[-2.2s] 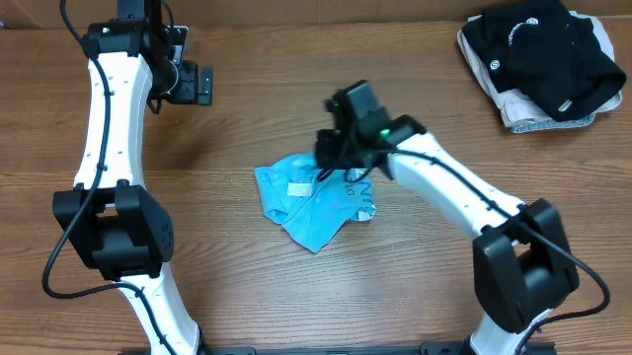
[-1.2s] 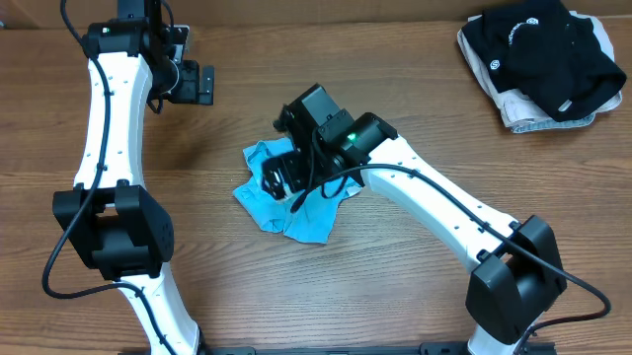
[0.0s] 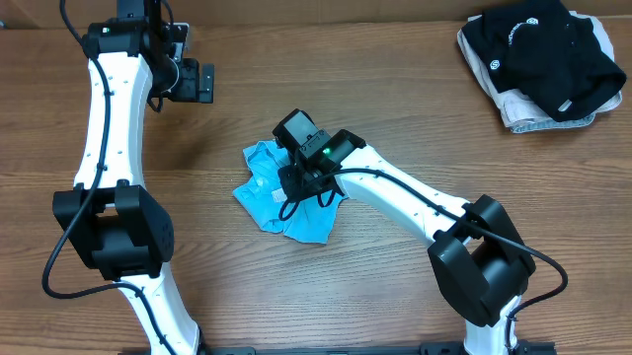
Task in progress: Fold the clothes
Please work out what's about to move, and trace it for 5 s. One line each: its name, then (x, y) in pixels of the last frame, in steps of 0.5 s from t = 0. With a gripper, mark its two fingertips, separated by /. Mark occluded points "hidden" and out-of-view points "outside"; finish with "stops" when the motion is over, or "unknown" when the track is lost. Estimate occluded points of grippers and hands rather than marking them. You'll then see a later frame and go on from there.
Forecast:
light blue t-shirt: (292, 193) (292, 193) (271, 205) (265, 216) (261, 224) (261, 224) (261, 224) (294, 208) (348, 181) (403, 155) (403, 155)
robot's right gripper: (293, 188)/(302, 185) (300, 185)/(300, 185) (259, 214)/(259, 214) (250, 229)/(286, 209) (304, 200)/(336, 197) (307, 211)/(319, 210) (306, 216)/(323, 214) (320, 217)/(320, 217) (416, 116)/(428, 119) (427, 86)/(467, 112) (399, 154)/(433, 186)

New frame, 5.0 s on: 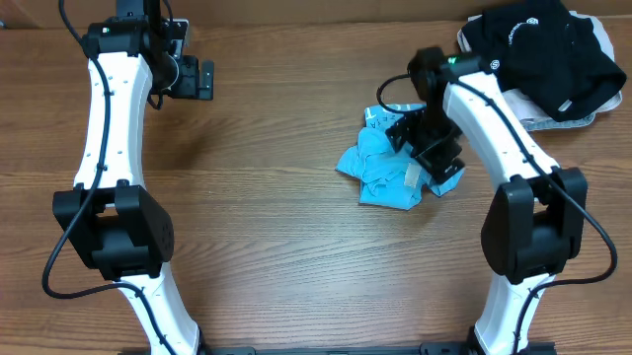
light blue t-shirt: (403, 155) (401, 156) (411, 146) (421, 137) (425, 133) (425, 133) (425, 133) (424, 134) (424, 133) (421, 114) hidden
robot's right gripper: (399, 154)/(433, 186) (384, 173)/(412, 206) (395, 177)/(431, 201) (432, 143)/(470, 167) (427, 129)/(469, 154) (409, 152)/(446, 178) (427, 154)/(459, 178) (433, 163)/(458, 181) (437, 166)/(448, 174) (442, 126)/(444, 127) outside

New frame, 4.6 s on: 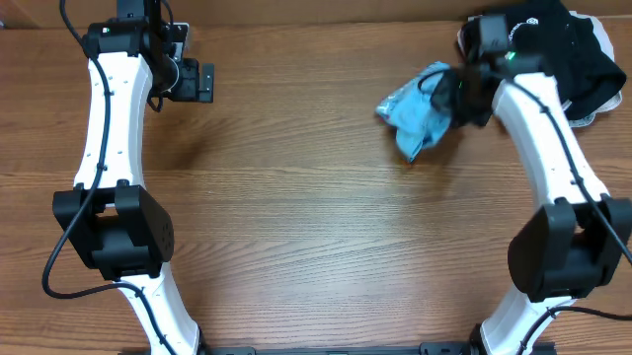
light blue t-shirt: (421, 109) hidden hidden hidden (555, 33) (558, 34) stops
robot's right gripper: (445, 102)/(448, 104) outside outside (577, 12)/(580, 15) (549, 51)/(583, 72) (595, 39)/outside (566, 96)/(622, 123) (564, 95)/(620, 122) (540, 43)/(607, 54) (491, 108)/(552, 109) (449, 190)/(500, 183)

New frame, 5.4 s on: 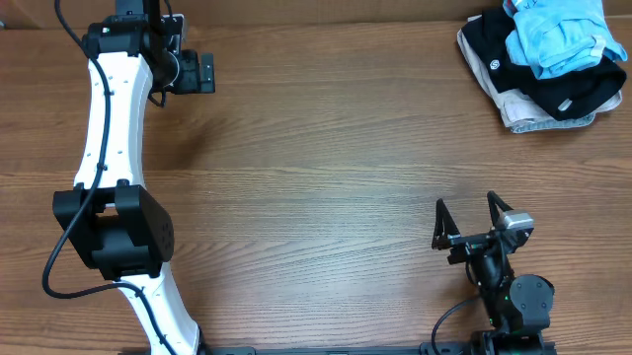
robot's left gripper: (165, 85)/(213, 82) (165, 85)/(213, 82) (165, 85)/(213, 82) (167, 106)/(216, 102) (147, 136)/(213, 142) (170, 172)/(226, 178) (176, 199)/(229, 206) (172, 205)/(225, 211) stops

